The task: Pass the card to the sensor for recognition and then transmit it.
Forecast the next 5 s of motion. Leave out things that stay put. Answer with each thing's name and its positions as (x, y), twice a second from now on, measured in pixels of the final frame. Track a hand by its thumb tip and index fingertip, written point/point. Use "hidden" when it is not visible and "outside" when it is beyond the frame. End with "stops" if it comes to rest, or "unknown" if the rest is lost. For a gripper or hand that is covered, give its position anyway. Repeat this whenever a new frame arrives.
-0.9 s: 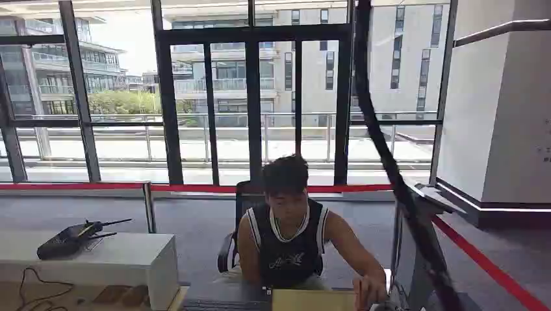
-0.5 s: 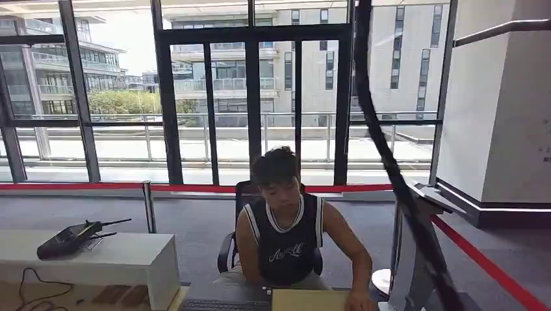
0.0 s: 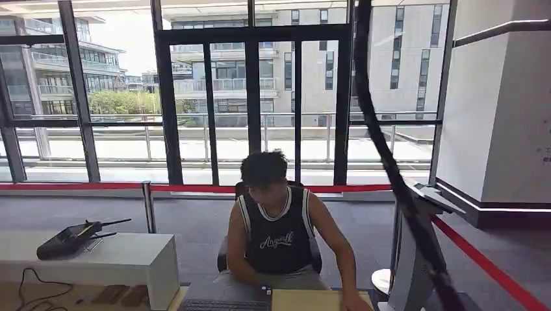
human hand on the right: (343, 309)/(356, 310) (341, 309)/(355, 310) (340, 308)/(354, 310) (338, 308)/(353, 310) (340, 308)/(354, 310) (359, 296)/(374, 308) (353, 299)/(365, 301) (345, 300)/(354, 301) (348, 303)/(356, 306) (353, 304)/(361, 308) (353, 303)/(361, 308)

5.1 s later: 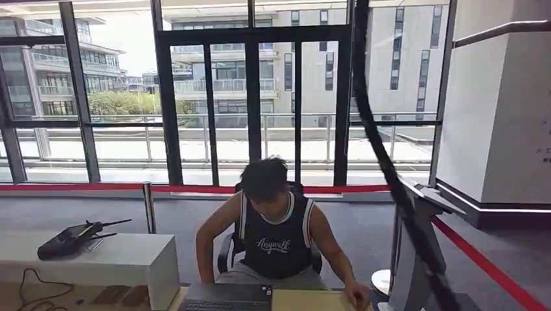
human hand on the right: (353, 303)/(361, 308) (353, 303)/(361, 308) (352, 303)/(361, 308) (352, 303)/(361, 308) (353, 303)/(361, 308) (353, 303)/(361, 308) (353, 303)/(361, 308) (353, 303)/(362, 308) (353, 303)/(362, 308) (319, 274)/(327, 290) (315, 286)/(324, 296)
right robot hand: outside outside outside outside outside outside outside outside outside (359, 308)/(354, 294) (355, 294)/(354, 284)

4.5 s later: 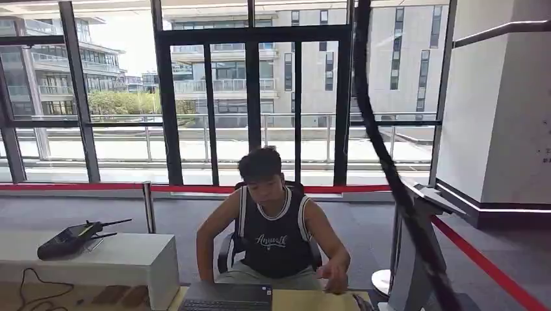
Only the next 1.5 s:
human hand on the right: (319, 274)/(327, 290) (315, 286)/(324, 296) (312, 298)/(321, 303) (308, 309)/(319, 310)
right robot hand: (359, 308)/(354, 294) (355, 294)/(354, 284) (351, 281)/(355, 274) (347, 268)/(356, 265)

